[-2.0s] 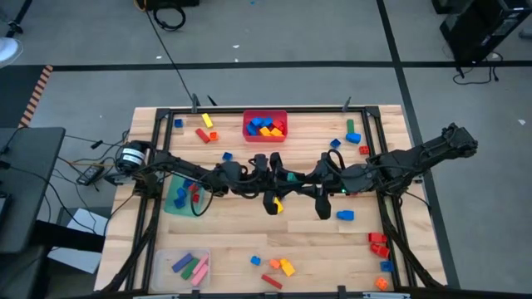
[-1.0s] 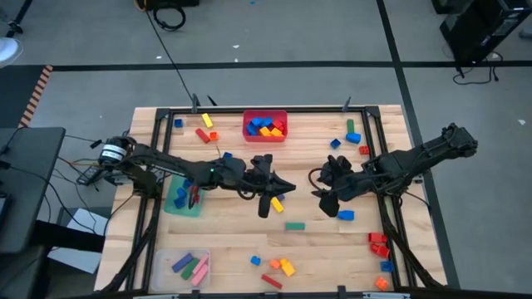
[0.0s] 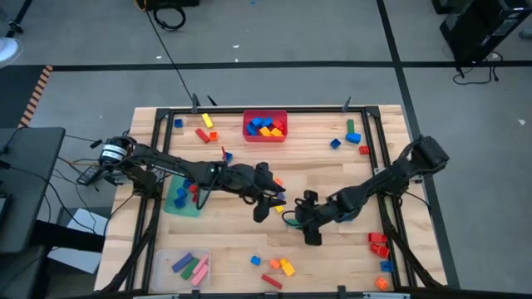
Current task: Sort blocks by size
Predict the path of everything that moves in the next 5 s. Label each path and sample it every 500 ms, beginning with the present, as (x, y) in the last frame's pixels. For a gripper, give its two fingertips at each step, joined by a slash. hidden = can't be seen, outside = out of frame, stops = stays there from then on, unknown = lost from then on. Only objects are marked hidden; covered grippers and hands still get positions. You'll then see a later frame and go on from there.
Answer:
green rectangular block: (295, 223) (295, 219) (312, 203) (308, 180) (306, 178) (303, 175) (302, 174) (302, 173) (302, 172) (303, 171) hidden
robot's left gripper: (285, 191)/(286, 203) (282, 192)/(284, 204) (290, 183)/(291, 195) (294, 167)/(297, 182) (295, 161)/(298, 177) (301, 163)/(303, 179) (303, 163)/(304, 178) (304, 164)/(305, 174) (304, 166)/(305, 173) (303, 165)/(304, 171) (250, 199)/(252, 204)
robot's right gripper: (296, 228)/(296, 215) (299, 224)/(300, 218) (313, 208)/(314, 202) (310, 187)/(311, 181) (304, 181)/(305, 175) (303, 180)/(303, 173) (303, 181)/(303, 174) (303, 181)/(303, 174) (303, 181)/(303, 174) (302, 182)/(304, 166) (306, 183)/(310, 169)

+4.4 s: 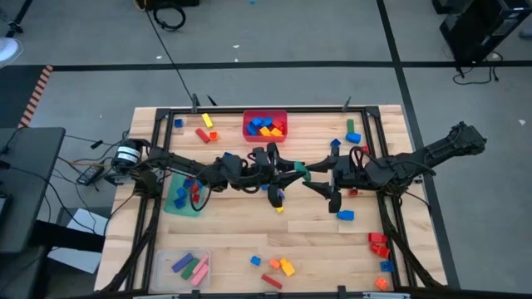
green rectangular block: (303, 171) hidden hidden hidden hidden hidden hidden hidden (170, 279) stops
robot's left gripper: (304, 165)/(305, 171) (267, 185)/(268, 190) (205, 253)/(209, 256) (179, 267)/(184, 272) (174, 264)/(179, 271) (166, 268)/(171, 276) (162, 274)/(167, 283) (200, 240)/(204, 250) (250, 178)/(250, 189) (243, 143)/(244, 153) (225, 129)/(228, 138)
robot's right gripper: (302, 182)/(303, 168) (306, 183)/(310, 169) (306, 182)/(310, 168) (305, 182)/(308, 169) (304, 182)/(307, 169) (303, 178)/(307, 166) (301, 166)/(307, 154) (302, 166)/(307, 155) (309, 153)/(317, 146) (325, 144)/(338, 142) (329, 140)/(342, 141)

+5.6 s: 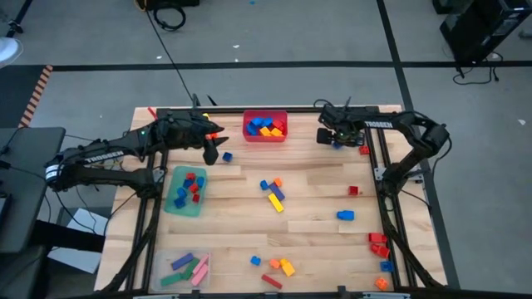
small blue cube: (337, 144) (336, 145) (334, 146) (326, 144) (306, 138) (286, 132) (277, 133) (277, 136) (277, 138) (277, 139) (244, 140)
robot's left gripper: (225, 130)/(229, 138) (225, 129)/(229, 138) (225, 129)/(229, 138) (226, 128)/(230, 136) (232, 127)/(235, 136) (248, 125)/(251, 143) (270, 122)/(272, 142) (279, 128)/(280, 148) (280, 133)/(280, 143) (280, 135)/(280, 146) (260, 118)/(263, 129)
robot's right gripper: (330, 143)/(343, 145) (329, 145)/(340, 147) (329, 148)/(337, 149) (320, 142)/(327, 142) (292, 121)/(296, 119) (278, 124)/(279, 122) (274, 128)/(273, 125) (273, 132)/(272, 129) (273, 132)/(272, 129) (274, 129)/(273, 125) (276, 136)/(277, 133)

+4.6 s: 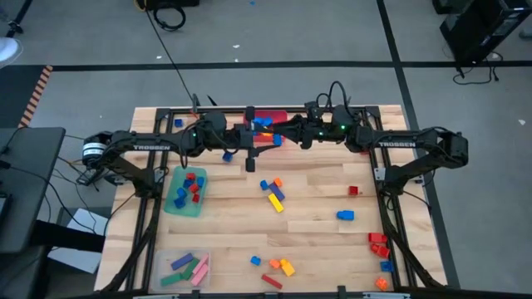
small blue cube: (277, 140) (236, 140) (197, 165) (182, 194) stops
robot's left gripper: (280, 134)/(280, 145) (249, 119)/(252, 129) (191, 159)/(197, 164) (186, 189)/(194, 192) (186, 185)/(195, 188) (188, 180)/(197, 183) (196, 154)/(196, 154) (183, 126)/(183, 126) (176, 120)/(176, 120) (178, 121)/(178, 121) (180, 120)/(180, 120)
robot's right gripper: (274, 128)/(273, 124) (277, 140)/(279, 138) (279, 166)/(281, 163) (281, 189)/(282, 184) (282, 198)/(283, 191) (282, 199)/(283, 192) (278, 181)/(281, 175) (278, 160)/(281, 156) (278, 156)/(282, 152) stops

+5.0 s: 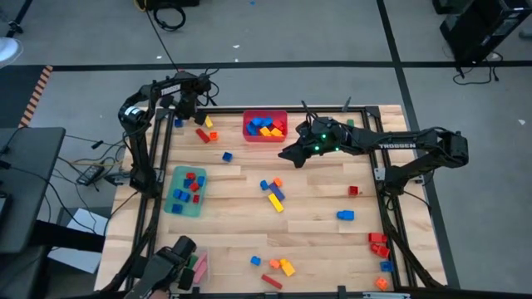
robot's left gripper: (180, 120)/(180, 120) (180, 121)/(180, 121) (183, 115)/(183, 115) (192, 118)/(192, 118) (187, 122)/(187, 122) (188, 120)/(188, 120) (184, 117)/(184, 117) (182, 116)/(182, 116) (181, 119)/(181, 119) (182, 127)/(182, 127) (184, 125)/(184, 125)

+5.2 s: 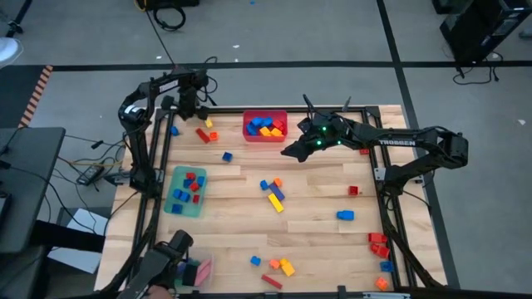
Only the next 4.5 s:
robot's left gripper: (185, 121)/(185, 121) (176, 119)/(176, 119) (177, 118)/(178, 118) (180, 118)/(180, 118) (188, 113)/(188, 113) (184, 106)/(184, 106) (192, 133)/(193, 133) (210, 129)/(212, 128) (210, 124)/(217, 128) (206, 122)/(204, 130)
robot's right gripper: (281, 153)/(285, 150) (281, 156)/(284, 152) (280, 157)/(284, 152) (279, 153)/(283, 149) (279, 152)/(282, 148) (288, 147)/(290, 138) (303, 156)/(306, 147) (305, 160)/(309, 151) (302, 155)/(306, 147) (301, 143)/(306, 136)

